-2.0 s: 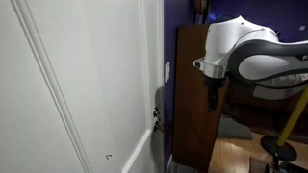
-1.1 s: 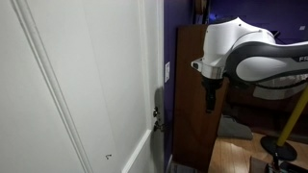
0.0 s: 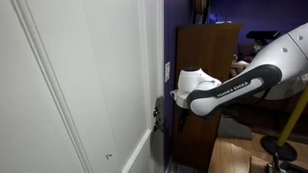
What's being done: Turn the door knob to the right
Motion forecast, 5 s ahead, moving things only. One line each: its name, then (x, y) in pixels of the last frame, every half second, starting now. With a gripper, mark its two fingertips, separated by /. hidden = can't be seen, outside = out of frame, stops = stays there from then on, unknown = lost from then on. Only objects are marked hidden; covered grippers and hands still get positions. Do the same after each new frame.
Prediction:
gripper: (182, 121)/(179, 132) (181, 119)/(178, 131) (174, 122)/(170, 133) (169, 126)/(166, 133) (166, 127)/(164, 132) (166, 128)/(165, 131) (166, 128)/(165, 130) (166, 129)/(165, 130) stops

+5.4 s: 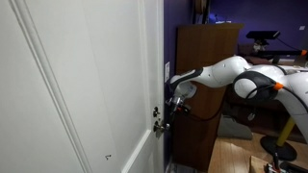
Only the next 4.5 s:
gripper: (166, 131)/(166, 131) (166, 131)/(166, 131) (166, 132)/(166, 131) (166, 135)/(165, 133) (168, 141)/(165, 133) (171, 134)/(169, 127) (172, 125)/(172, 123) (173, 120)/(173, 123) (184, 119)/(182, 126) (200, 123)/(198, 135)

